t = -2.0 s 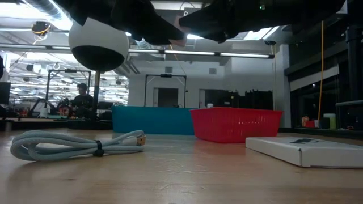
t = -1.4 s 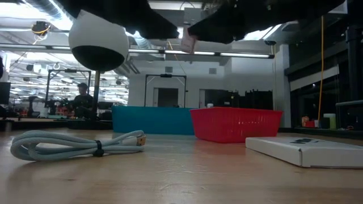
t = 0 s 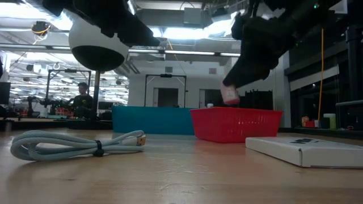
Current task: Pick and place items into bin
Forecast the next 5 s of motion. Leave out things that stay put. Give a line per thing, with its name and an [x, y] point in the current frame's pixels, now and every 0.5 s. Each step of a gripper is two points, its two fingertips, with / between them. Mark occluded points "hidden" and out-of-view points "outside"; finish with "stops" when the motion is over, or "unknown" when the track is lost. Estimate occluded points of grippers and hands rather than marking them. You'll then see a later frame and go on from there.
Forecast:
small pink bottle: [229, 91] [227, 105] [227, 105] [228, 106] [228, 107] hidden hidden hidden hidden hidden hidden
robot's left gripper: [158, 44]/[152, 36] [158, 44]/[152, 36] [157, 45]/[151, 37] [157, 45]/[151, 37] [157, 45]/[151, 37] [157, 45]/[151, 37] [157, 45]/[151, 38] [157, 46]/[151, 38] [155, 49]/[149, 41] [154, 50]/[148, 43] [152, 53]/[146, 46]
robot's right gripper: [223, 89]/[224, 92] [220, 108]/[222, 110] [220, 108]/[223, 110] [220, 109]/[223, 111] [226, 113]/[227, 114] [224, 111]/[226, 114] [229, 94]/[230, 100] [275, 64]/[271, 72] [342, 22]/[338, 26] outside outside

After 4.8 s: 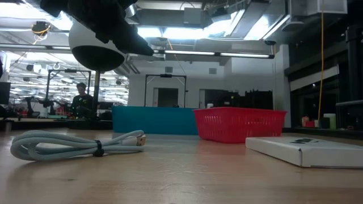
magenta phone case: hidden hidden hidden hidden hidden hidden hidden [299, 62] [280, 52] [260, 56] [234, 62]
robot's left gripper: [152, 53]/[146, 46] [151, 53]/[145, 45] [149, 51]/[141, 41] [150, 51]/[141, 41] [149, 52]/[141, 41] [148, 53]/[140, 42] [146, 56]/[137, 47] [145, 57]/[136, 48] [147, 57]/[138, 49] [149, 59]/[142, 54] [149, 59]/[142, 54]
robot's right gripper: outside outside outside outside outside outside outside [293, 58]/[293, 58] [273, 44]/[273, 44] [255, 56]/[255, 56] [227, 58]/[227, 58]

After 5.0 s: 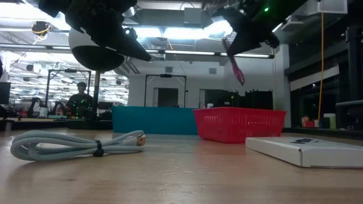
magenta phone case: [234, 62] [227, 80] [223, 100] hidden hidden hidden hidden hidden hidden hidden hidden
robot's left gripper: [149, 59]/[142, 54] [149, 59]/[142, 54] [149, 58]/[142, 55] [149, 58]/[142, 55] [148, 60]/[141, 56] [147, 59]/[138, 54] [148, 41]/[136, 31] [159, 38]/[149, 25] [177, 45]/[170, 36] [177, 37]/[170, 26] [177, 37]/[170, 26]
robot's right gripper: [227, 58]/[227, 58] [221, 79]/[221, 79] [218, 99]/[218, 99] [217, 104]/[219, 104] [220, 98]/[224, 99] [222, 60]/[223, 61] [261, 59]/[261, 59] [299, 64]/[299, 64] outside outside outside

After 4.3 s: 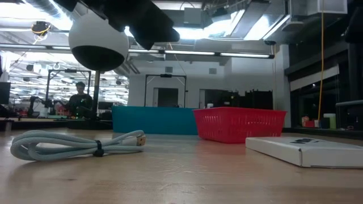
flat white box: [310, 151] [310, 150] [310, 149] [310, 148] [310, 147] [305, 146] [292, 147] [276, 147] [263, 146] [253, 145] [243, 144]
robot's left gripper: [177, 38]/[171, 27] [177, 37]/[170, 26] [177, 37]/[170, 26] [176, 37]/[170, 26] [176, 38]/[169, 27] [176, 67]/[174, 54] [199, 78]/[201, 63] [193, 85]/[197, 67] [181, 107]/[190, 88] [184, 140]/[196, 120] [188, 138]/[199, 119]
robot's right gripper: outside outside outside outside outside outside [358, 185]/[358, 185] [339, 184]/[339, 184] [320, 179]/[320, 179] [297, 174]/[297, 174] [292, 172]/[292, 172]

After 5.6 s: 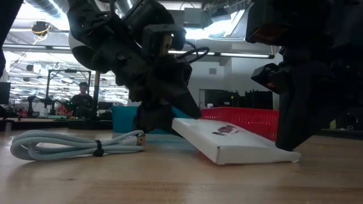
flat white box: [233, 142] [230, 133] [214, 114] [181, 82] [175, 75] [173, 73] [170, 88] [167, 103] [163, 109] hidden hidden
robot's left gripper: [189, 133]/[197, 115] [192, 117]/[192, 113] [181, 90]/[181, 87] [155, 63]/[155, 61] [153, 52]/[153, 51] [159, 60]/[159, 59] [155, 75]/[156, 75] [157, 95]/[157, 94] [152, 98]/[155, 97] [146, 91]/[149, 90] [142, 55]/[142, 50]
robot's right gripper: [278, 168]/[278, 168] [275, 164]/[275, 164] [269, 117]/[269, 117] [245, 84]/[245, 84] [211, 67]/[211, 67] [210, 43]/[210, 43] [203, 48]/[203, 48] [199, 54]/[199, 54] stops

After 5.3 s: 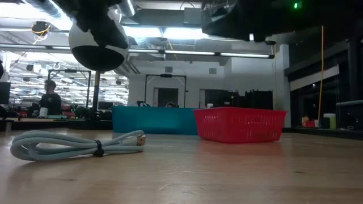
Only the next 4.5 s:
coiled white USB cable: [77, 146] [77, 146] [77, 146] [77, 146] [77, 146] [77, 146] [83, 133] [88, 121] [100, 77] [111, 33]
robot's left gripper: [127, 47]/[124, 41] [78, 29]/[78, 28] [64, 35]/[63, 34] [84, 71]/[83, 71] [88, 108]/[88, 107] [90, 117]/[91, 113] [78, 159]/[72, 165] [76, 134]/[74, 134] [114, 32]/[114, 32] [120, 22]/[119, 21]
robot's right gripper: [202, 38]/[202, 38] [209, 27]/[209, 27] [208, 20]/[208, 20] [208, 20]/[208, 20] [209, 18]/[209, 18] [209, 18]/[209, 18] [209, 18]/[209, 18] [209, 18]/[209, 18] [209, 18]/[209, 18] [209, 25]/[209, 25]

